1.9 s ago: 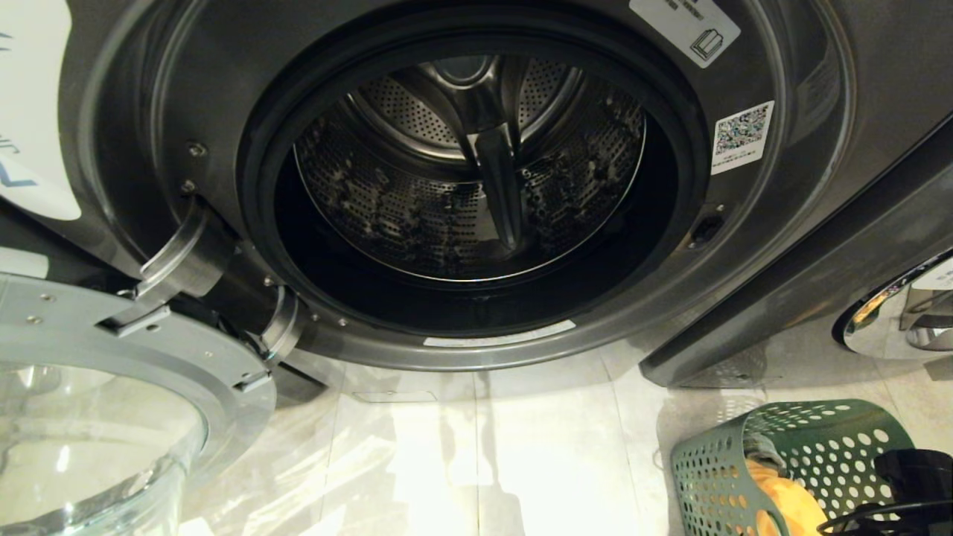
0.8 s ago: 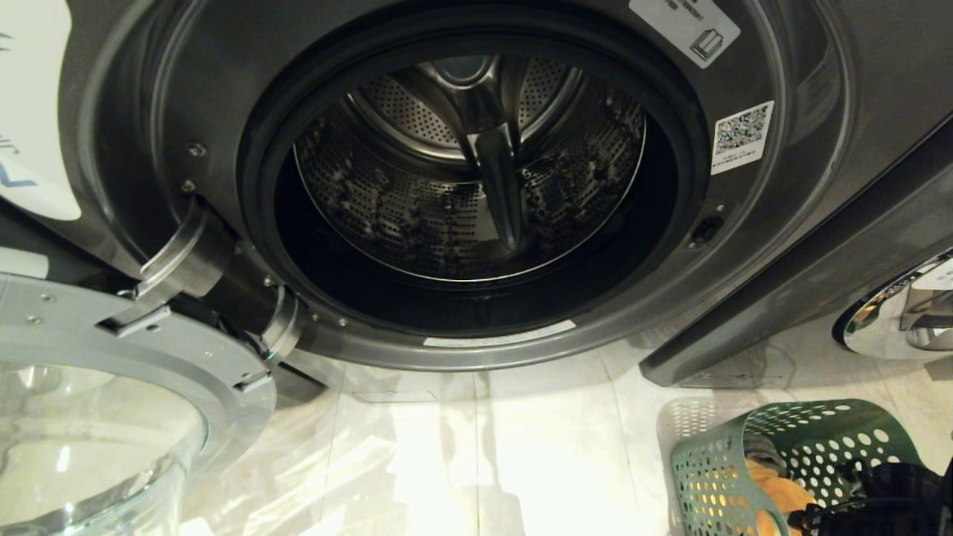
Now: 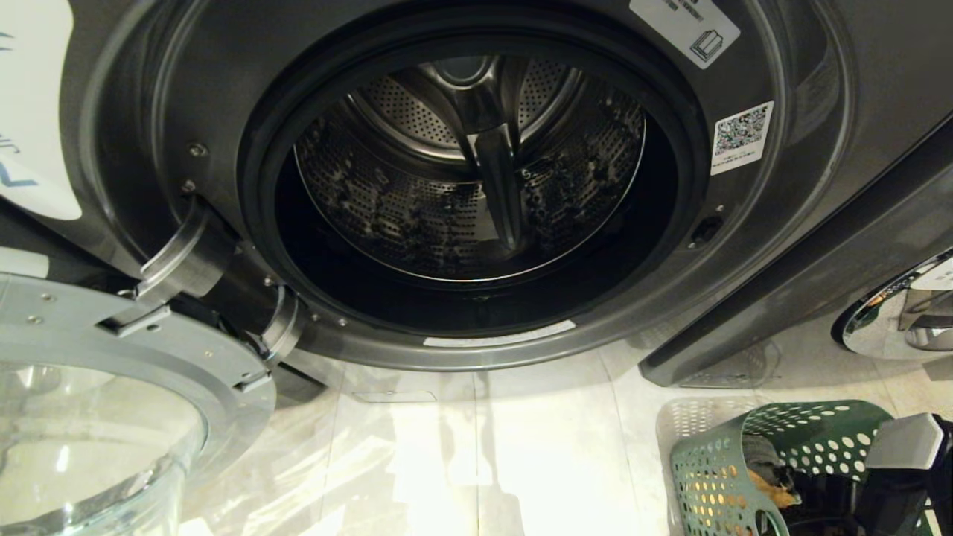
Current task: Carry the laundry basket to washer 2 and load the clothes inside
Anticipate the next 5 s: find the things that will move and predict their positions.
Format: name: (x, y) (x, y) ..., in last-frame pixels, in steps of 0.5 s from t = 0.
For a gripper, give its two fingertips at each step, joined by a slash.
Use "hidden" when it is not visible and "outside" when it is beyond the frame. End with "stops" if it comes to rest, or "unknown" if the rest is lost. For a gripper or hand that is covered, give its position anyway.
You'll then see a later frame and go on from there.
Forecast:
yellow garment: (768, 512) (764, 515) (764, 514) (773, 513) (798, 508) (836, 496) (831, 462) (764, 420) (645, 365) (493, 300) (480, 286)
robot's right gripper: (725, 516)/(771, 527) (720, 530)/outside outside (762, 532)/(770, 535) outside outside (880, 452)/(895, 450) (810, 435)/(822, 426) (639, 315)/(652, 307) (488, 249)/(501, 243) (476, 192)/(489, 191)

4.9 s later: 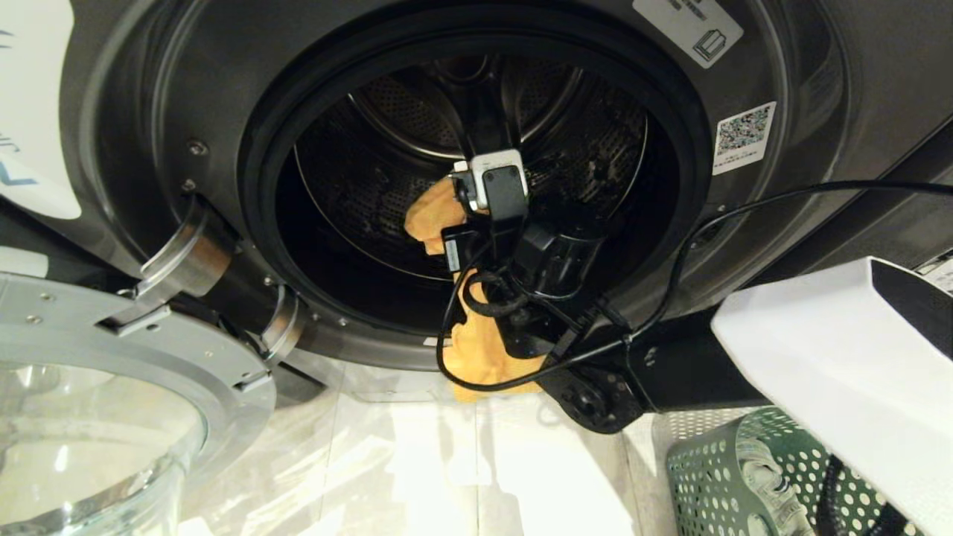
yellow garment: (478, 289) (495, 269) (498, 245) (497, 249) (491, 280) (497, 285) (501, 290) (502, 284) (499, 280) (495, 286) (493, 290)
robot's right gripper: (472, 198)/(485, 196) (497, 155)/(509, 154) (500, 121)/(513, 120) (494, 140)/(507, 138) (492, 206)/(503, 205) (503, 226)/(514, 225) (520, 253)/(531, 253) (518, 217)/(529, 217) (501, 187)/(529, 185) (486, 191)/(542, 187) (469, 256)/(533, 242)

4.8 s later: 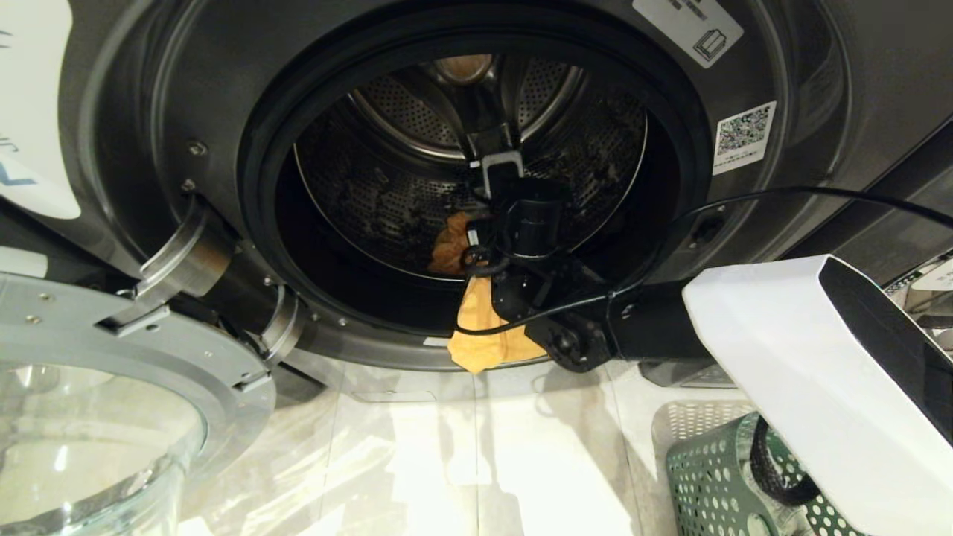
yellow garment: (493, 290) (493, 290) (493, 290) (493, 289) (493, 287) (493, 287) (493, 287) (493, 287) (493, 286) (490, 277) (489, 269)
robot's right gripper: (479, 211)/(541, 203) (457, 292)/(526, 276) (464, 310)/(530, 296) (475, 327)/(537, 312) (475, 326)/(537, 311) (478, 323)/(540, 308) (479, 311)/(541, 296) (476, 311)/(538, 296) (488, 310)/(526, 300) (500, 282)/(503, 282) (485, 214)/(488, 214)

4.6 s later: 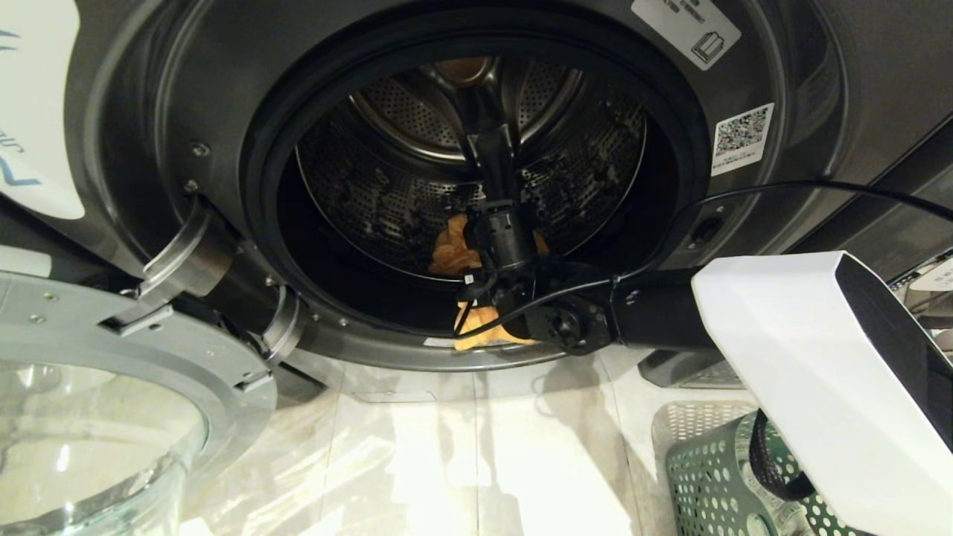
yellow garment: (490, 275) (489, 268) (488, 260) stops
robot's right gripper: (496, 267)/(499, 267) (484, 207)/(487, 206) (485, 200)/(505, 196) (470, 219)/(519, 207) (466, 275)/(538, 260) (567, 401)/(653, 364) (758, 460)/(866, 452) outside (800, 494)/outside (795, 504)/outside (769, 496)/outside

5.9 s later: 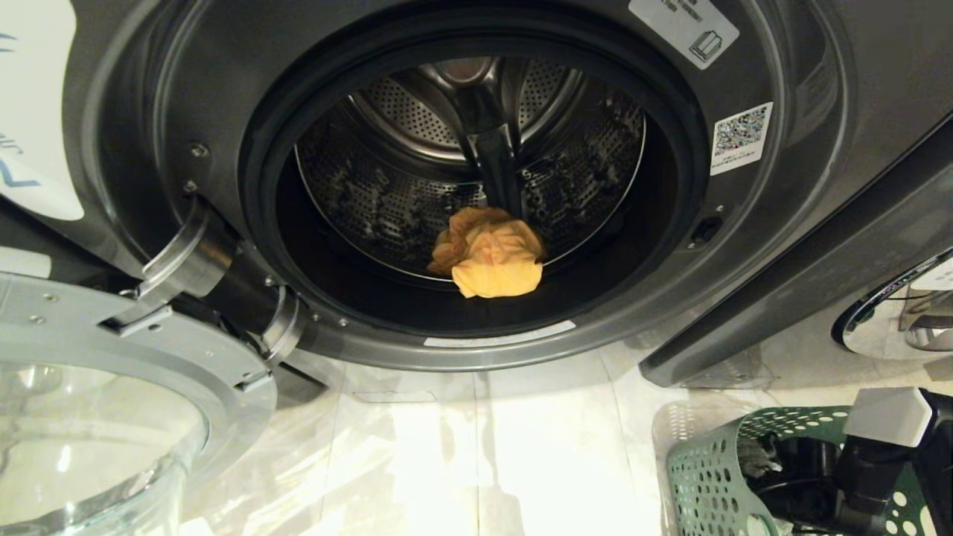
grey denim garment: (750, 491) (744, 498) (757, 497) (772, 495) (786, 493) (836, 479) (852, 469) (753, 456) (590, 375) (495, 263) (491, 223)
robot's right gripper: (709, 483)/(759, 502) (698, 500)/(748, 515) (712, 505)/(738, 513) (749, 518)/(757, 521) (805, 527)/(816, 531) (874, 526)/(888, 529) (888, 496)/(903, 496) (782, 488)/(792, 478) (591, 349)/(600, 340) (487, 228)/(497, 224) (495, 188)/(507, 182)

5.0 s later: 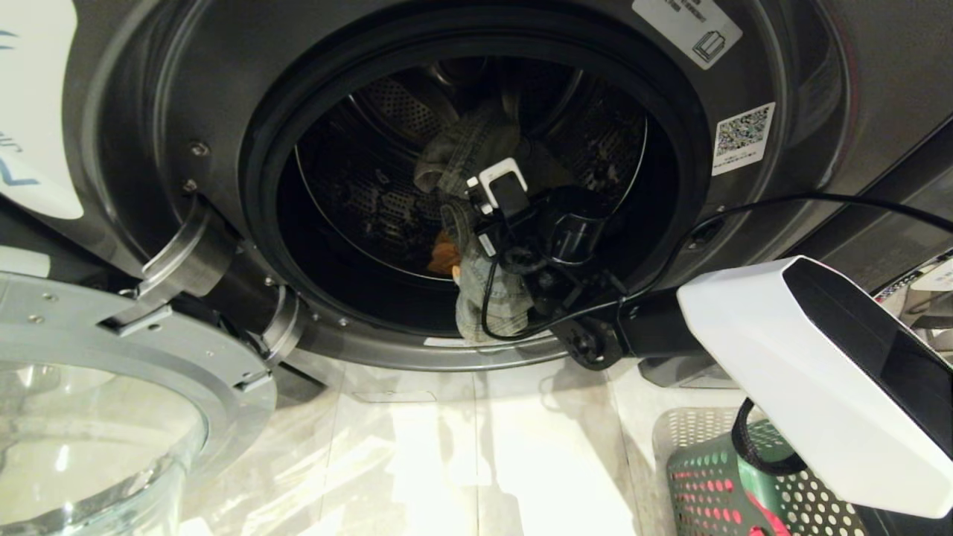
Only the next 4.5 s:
robot's right gripper: (495, 188)/(507, 182) (491, 178)/(537, 158) (480, 259)/(539, 229) (549, 463)/(619, 410) (706, 471)/(800, 483) (881, 507)/outside outside outside outside (738, 533)/outside

